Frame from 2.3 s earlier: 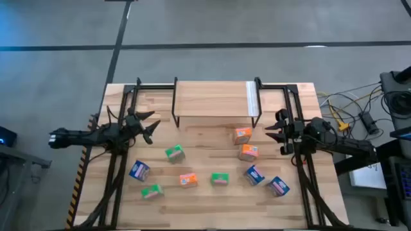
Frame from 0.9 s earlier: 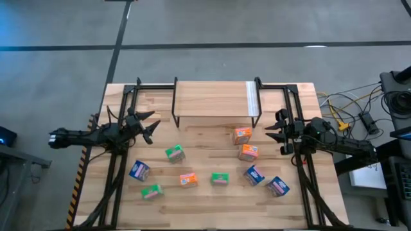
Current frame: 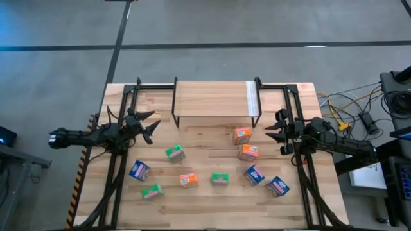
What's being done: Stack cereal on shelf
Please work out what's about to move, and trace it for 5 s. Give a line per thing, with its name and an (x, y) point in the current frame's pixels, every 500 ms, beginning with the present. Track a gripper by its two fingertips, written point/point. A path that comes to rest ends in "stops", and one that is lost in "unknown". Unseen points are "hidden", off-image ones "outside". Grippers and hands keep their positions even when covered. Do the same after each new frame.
robot's left gripper: (155, 112)/(160, 120) (154, 111)/(156, 116) (151, 108)/(153, 113) (148, 107)/(149, 114) (157, 111)/(156, 121) (172, 118)/(172, 128) (168, 125)/(167, 136) stops
robot's right gripper: (261, 134)/(260, 131) (265, 131)/(264, 128) (267, 117)/(267, 114) (267, 114)/(267, 111) (256, 110)/(256, 107) (241, 113)/(241, 111) (228, 134)/(227, 131) (232, 142)/(232, 139) (237, 142)/(236, 138) (241, 135)/(240, 125) (240, 139)/(239, 127)

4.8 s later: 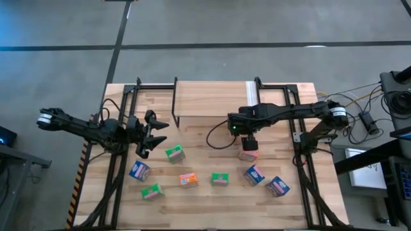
orange cereal box: hidden hidden hidden hidden hidden hidden (218, 113) (217, 96) stops
robot's right gripper: (242, 139)/(241, 127) (241, 139)/(240, 127) (240, 138)/(239, 128) (240, 138)/(240, 130) (239, 136)/(238, 130) (229, 132)/(228, 126) (222, 111)/(222, 104) (222, 95)/(223, 89) (220, 94)/(222, 87) (218, 95)/(220, 84) (220, 92)/(222, 81)

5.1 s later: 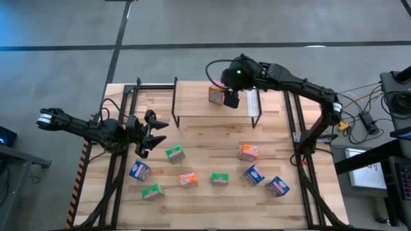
orange cereal box: (217, 93) (218, 93) (218, 93) (215, 92) (209, 90) (195, 86) (192, 85) stops
robot's right gripper: (221, 90)/(224, 80) (228, 91)/(228, 88) (233, 102)/(233, 102) (227, 99)/(227, 99) (215, 96)/(215, 96) (203, 90)/(203, 90) (202, 92)/(202, 92) (195, 95)/(195, 95) (192, 91)/(192, 91) (191, 89)/(191, 89) (204, 88)/(204, 88)

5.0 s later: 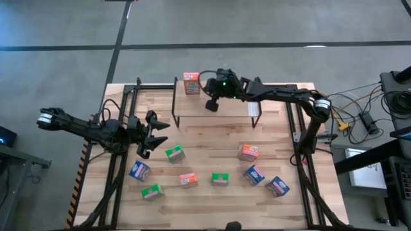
robot's right gripper: (204, 88)/(204, 88) (201, 86)/(201, 86) (198, 85)/(198, 85) (196, 84)/(196, 84) (197, 90)/(197, 90) (197, 92)/(197, 92) (193, 100)/(193, 100) (191, 92)/(191, 92) (195, 83)/(195, 83) (186, 92)/(186, 92) (181, 88)/(181, 88)

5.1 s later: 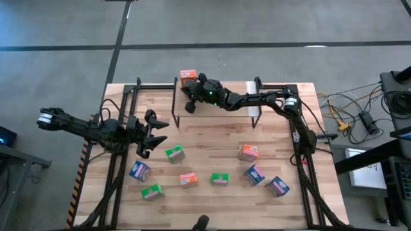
robot's left gripper: (169, 125)/(167, 136) (169, 125)/(167, 136) (169, 125)/(168, 137) (171, 126)/(169, 137) (172, 127)/(170, 138) (173, 127)/(171, 138) (173, 126)/(171, 137) (174, 126)/(173, 137) (181, 131)/(180, 140) (187, 139)/(186, 148) (187, 147)/(190, 156)
robot's right gripper: (181, 88)/(181, 88) (181, 85)/(181, 85) (185, 91)/(185, 91) (197, 109)/(197, 109) (214, 122)/(214, 122) (228, 123)/(228, 123) (241, 122)/(241, 122) (248, 124)/(248, 124) (260, 118)/(260, 118) (270, 114)/(270, 114) (271, 118)/(271, 118)

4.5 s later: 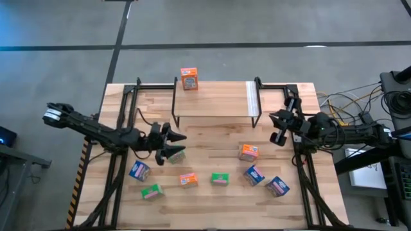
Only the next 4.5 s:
green cereal box: (175, 154) (175, 154) (175, 154) (175, 154) (175, 154) (176, 154) (176, 155) (181, 155) (194, 142) (203, 106)
robot's left gripper: (187, 139)/(186, 148) (187, 147)/(190, 156) (173, 145)/(178, 155) (172, 143)/(176, 155) (172, 145)/(176, 157) (173, 148)/(176, 156) (174, 149)/(176, 155) (180, 149)/(181, 156) (188, 137)/(188, 145) (200, 101)/(202, 108)

